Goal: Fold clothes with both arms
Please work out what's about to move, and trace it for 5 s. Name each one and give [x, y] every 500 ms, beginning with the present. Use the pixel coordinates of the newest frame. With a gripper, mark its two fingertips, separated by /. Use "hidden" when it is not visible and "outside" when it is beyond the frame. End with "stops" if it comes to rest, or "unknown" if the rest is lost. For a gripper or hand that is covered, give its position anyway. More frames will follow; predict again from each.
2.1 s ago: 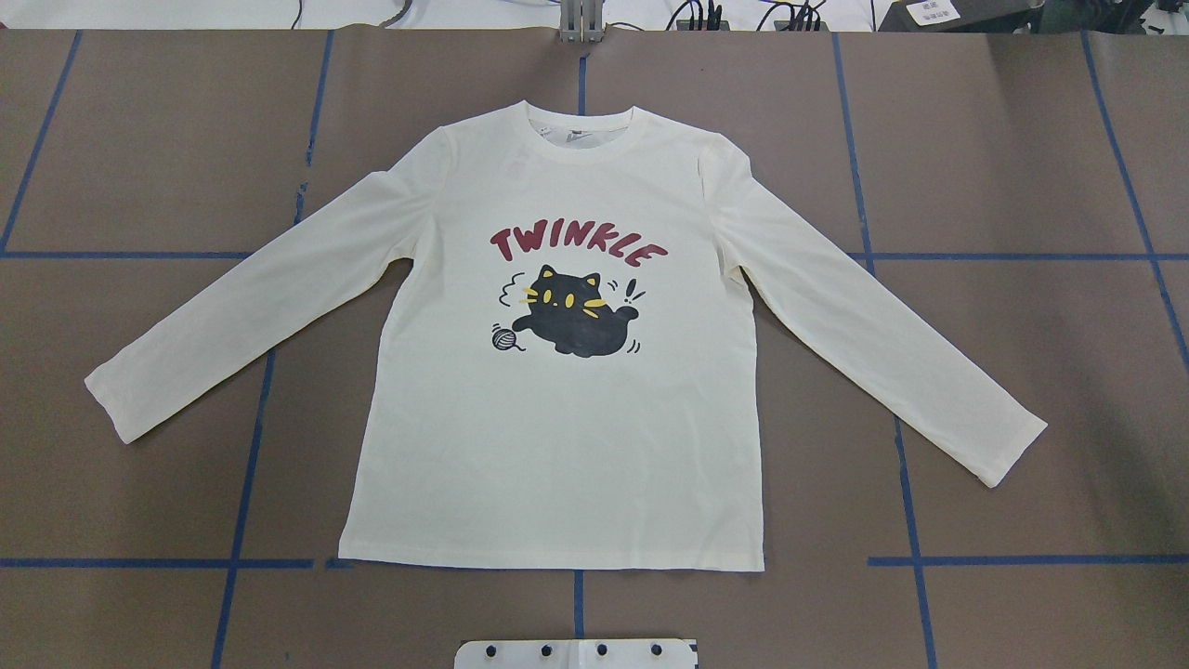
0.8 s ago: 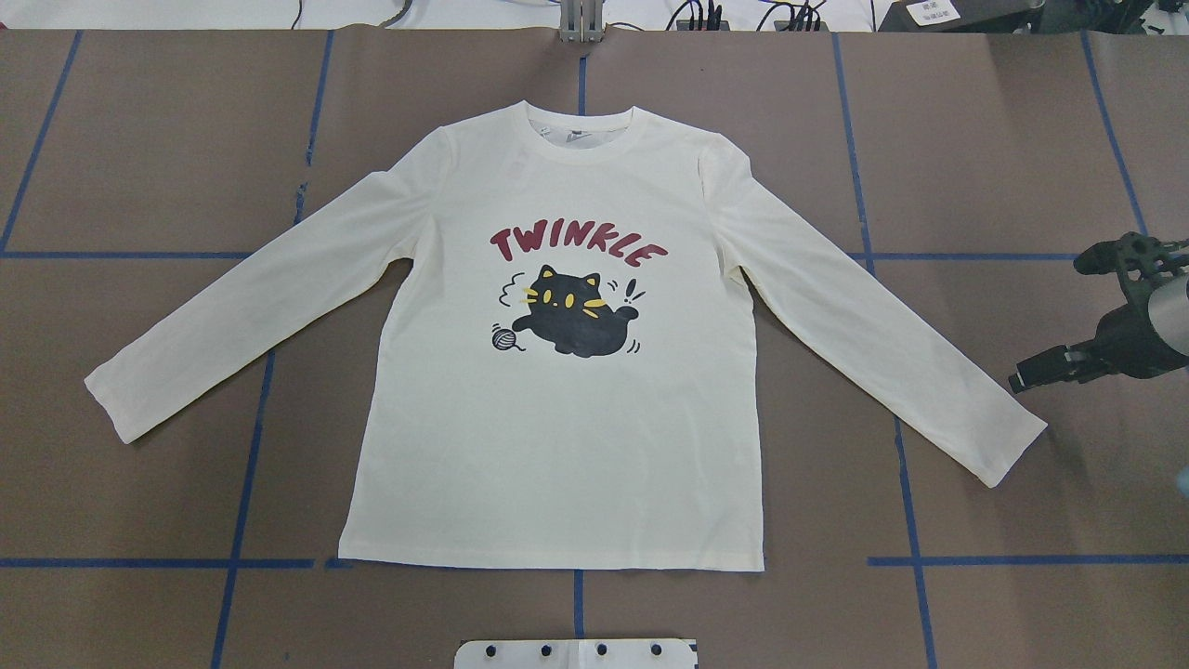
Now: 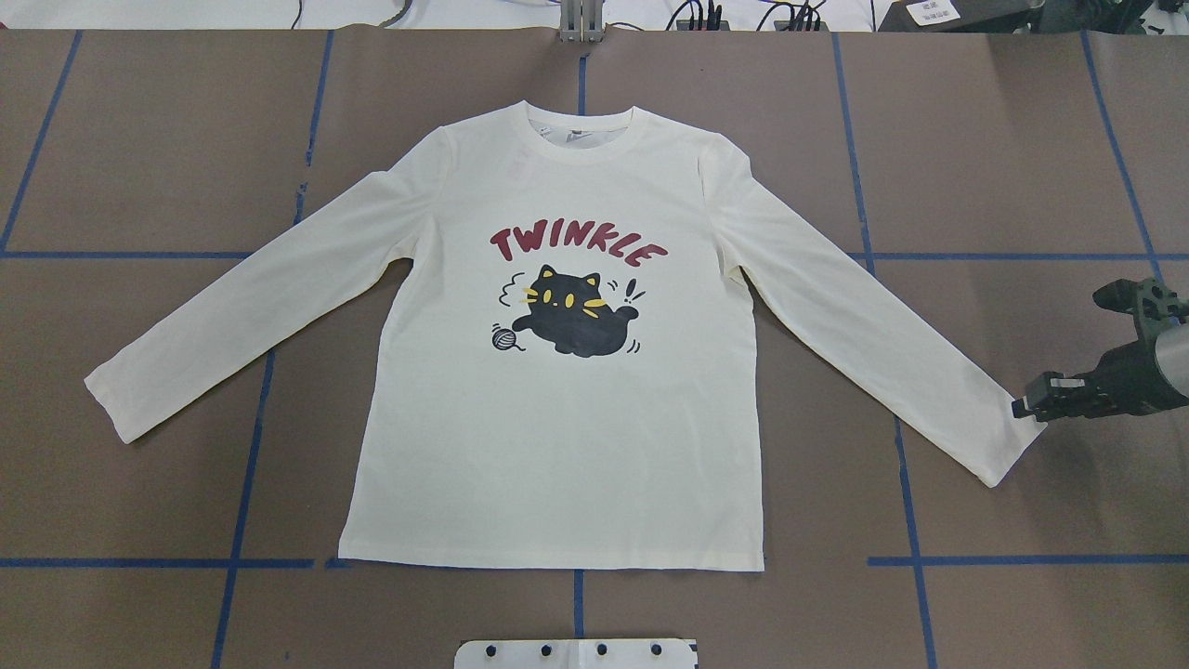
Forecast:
white long-sleeve shirt: [565, 338] [565, 338] [565, 338] [561, 338] [548, 338] [534, 340] [519, 344] stops
robot's left gripper: outside outside outside outside outside outside outside outside [53, 291]/[118, 290] [67, 345]/[126, 346] [72, 381]/[128, 382]
robot's right gripper: [1010, 410]/[1042, 414] [1028, 421]/[1054, 426] [1029, 423]/[1055, 427] [1034, 425]/[1034, 426] [925, 357]/[925, 357] [707, 251]/[707, 252] [418, 261]/[419, 261] [306, 250]/[353, 271] [421, 214]/[495, 257] [553, 202]/[619, 246] [565, 211]/[630, 254]

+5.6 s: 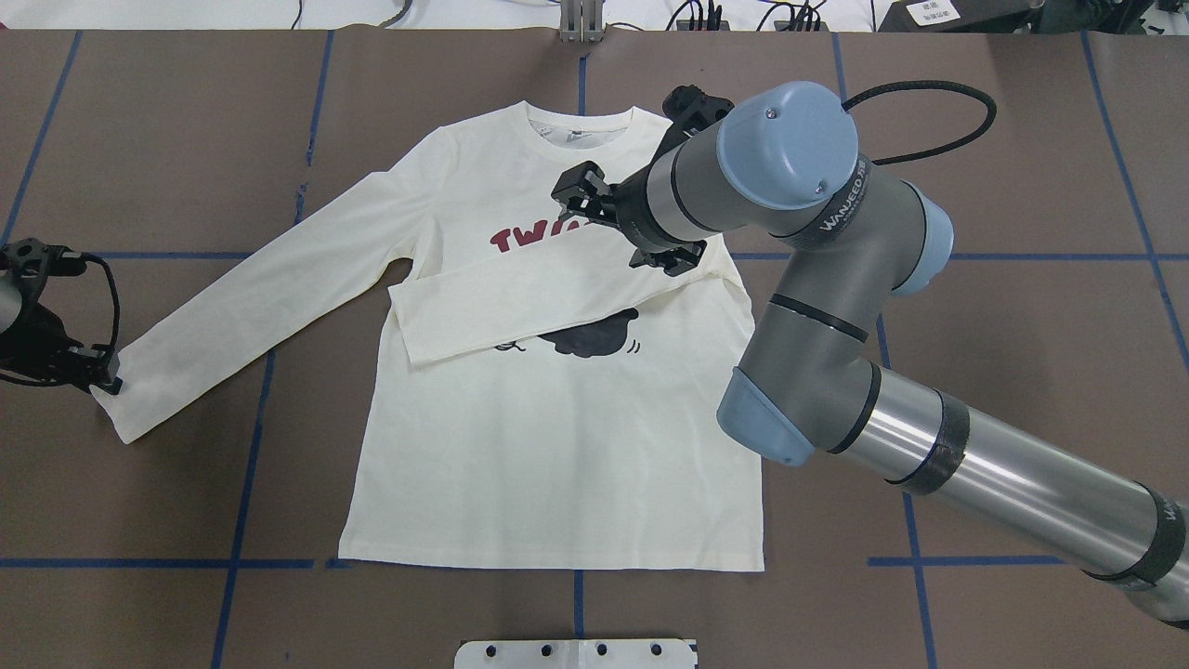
white long-sleeve shirt: [518, 344] [523, 344] [545, 343] [563, 345] stops
robot's left gripper: [95, 389]/[121, 390] [146, 380]/[147, 380] [325, 299]/[327, 298] [623, 234]/[625, 234] [716, 298]/[736, 290] [537, 287]/[607, 267] [442, 250]/[512, 236] [436, 247]/[506, 233] [437, 249]/[506, 233] stops
robot's right gripper: [566, 215]/[630, 257] [563, 218]/[628, 260] [633, 219]/[699, 255] [800, 208]/[865, 234] [862, 199]/[926, 225] [777, 273]/[843, 298] [691, 434]/[752, 465] [699, 520]/[751, 549] [717, 549]/[765, 574] [736, 568]/[758, 579] [753, 572]/[753, 572]

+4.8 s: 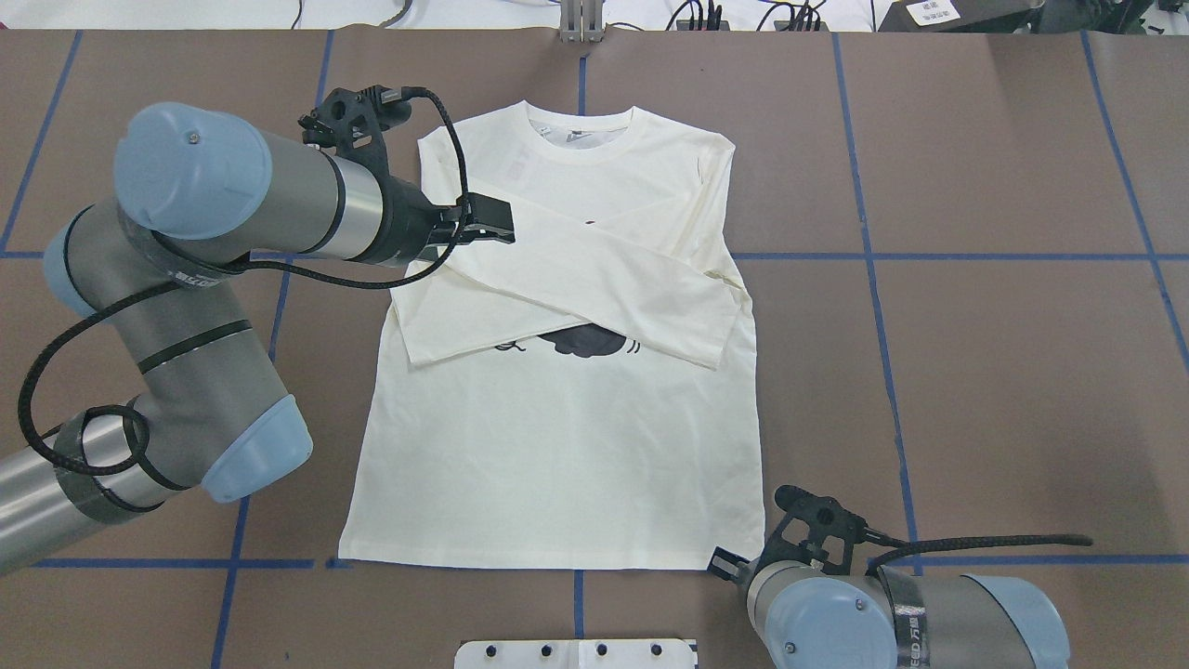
white long-sleeve shirt: [567, 347] [567, 347] [567, 347] [567, 347] [567, 347] [567, 347] [567, 347] [567, 347] [571, 345] [575, 343] [575, 305]
robot's left gripper: [440, 250]/[510, 232] [432, 336]/[499, 309] [348, 434]/[412, 412] [327, 506]/[387, 485] [323, 544]/[377, 526] [324, 550]/[365, 538] [330, 555]/[361, 545] [350, 554]/[351, 554] [377, 575]/[377, 575] [392, 520]/[393, 520] [371, 332]/[372, 332]
robot's right gripper: [753, 574]/[754, 574] [755, 571]/[755, 572] [764, 572]/[764, 572] [765, 573]/[765, 573] [764, 574]/[764, 574] [763, 574]/[764, 575] [763, 573]/[764, 573] [764, 573]/[764, 573] [774, 583]/[775, 583] [769, 516]/[769, 516] [752, 337]/[753, 337]

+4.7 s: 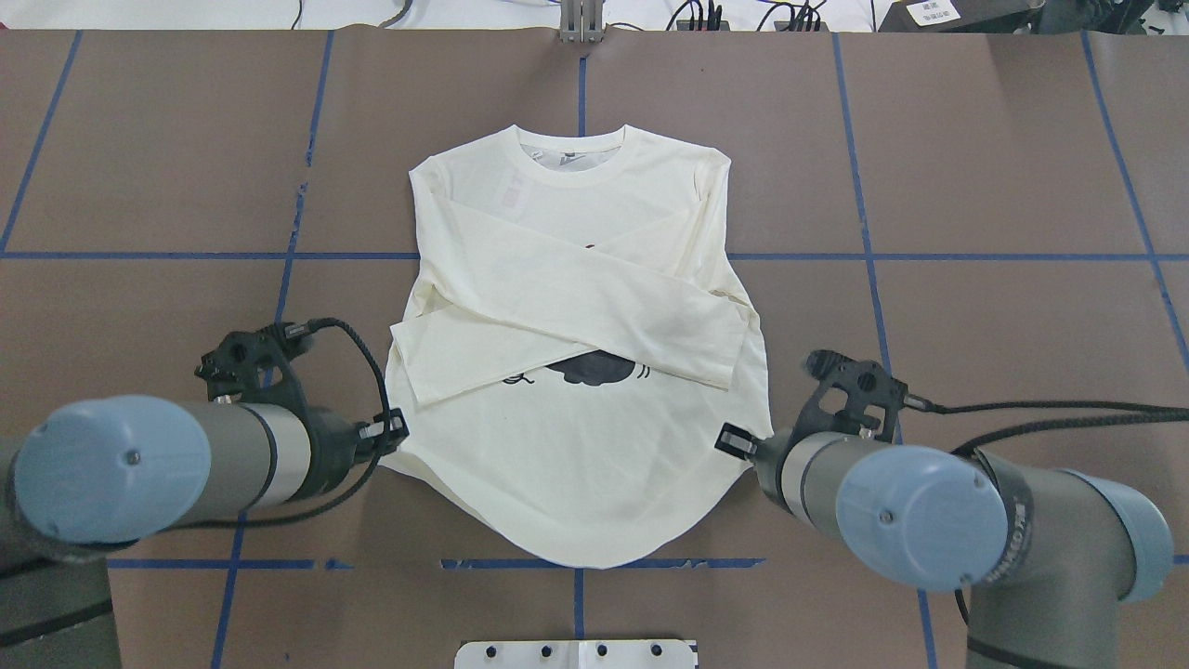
white long-sleeve shirt: [576, 342] [574, 286] [574, 259] [572, 244] [572, 243] [572, 242] [572, 242] [572, 242] [572, 242] [574, 244] [614, 305]
robot's left gripper: [390, 448]/[390, 448] [373, 291]/[374, 291] [377, 213]/[378, 213] [376, 164]/[377, 164] [386, 155]/[393, 152] [380, 148]/[414, 135] [377, 154]/[414, 140] [381, 162]/[420, 148] stops
robot's right gripper: [754, 455]/[754, 455] [754, 289]/[754, 289] [750, 197]/[750, 197] [745, 148]/[745, 148] [729, 148]/[735, 150] [712, 227]/[748, 240] [719, 293]/[758, 319] [744, 311]/[779, 338] [748, 314]/[778, 338] [757, 326]/[758, 327] [782, 445]/[783, 446]

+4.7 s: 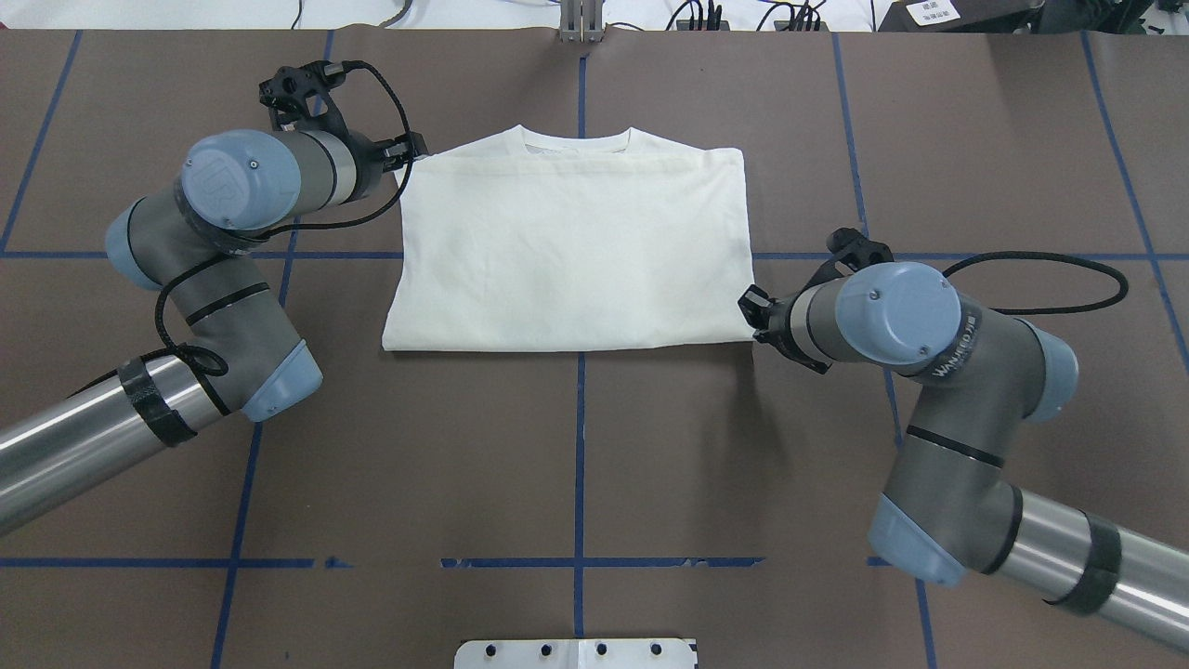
white long-sleeve shirt: [574, 245] [634, 336] [694, 426] [723, 468] [723, 468] [723, 468] [723, 468] [706, 459] [628, 395] [579, 314] [576, 310]
robot's left gripper: [380, 164]/[418, 151] [389, 169]/[429, 155] [405, 240]/[444, 223] [462, 396]/[506, 367] [475, 468]/[519, 443] [480, 468]/[518, 447] [488, 461]/[519, 445] [498, 431]/[499, 430] [460, 259]/[461, 259] [476, 131]/[481, 127] [446, 146]/[471, 131]
robot's right gripper: [761, 339]/[762, 340] [798, 535]/[799, 535] outside [768, 528]/[838, 566] [758, 441]/[822, 485] [760, 437]/[824, 480] [760, 436]/[823, 480] [753, 426]/[815, 470] [679, 409]/[740, 455] [636, 415]/[699, 461] [621, 418]/[679, 463]

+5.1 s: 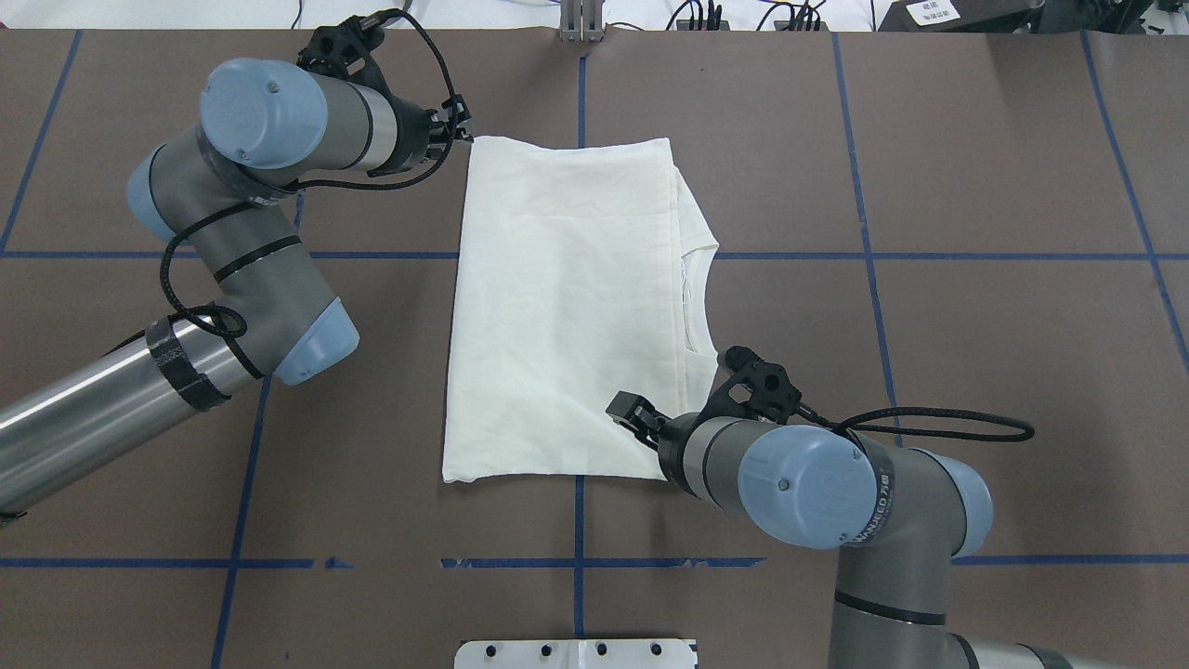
robot's left gripper: [442, 150]/[468, 135] [438, 165]/[465, 150] [440, 170]/[468, 155] [441, 172]/[469, 157] [444, 175]/[473, 160] [444, 176]/[472, 160] [442, 180]/[470, 164] [452, 318]/[480, 296] [448, 460]/[481, 436] [453, 480]/[486, 457] [465, 474]/[481, 464]
robot's right gripper: [622, 417]/[679, 461] [631, 409]/[682, 450] [636, 415]/[686, 454] [638, 423]/[686, 460] [641, 430]/[687, 465] [658, 445]/[670, 454] [661, 446]/[663, 448] [675, 446]/[678, 448] stops

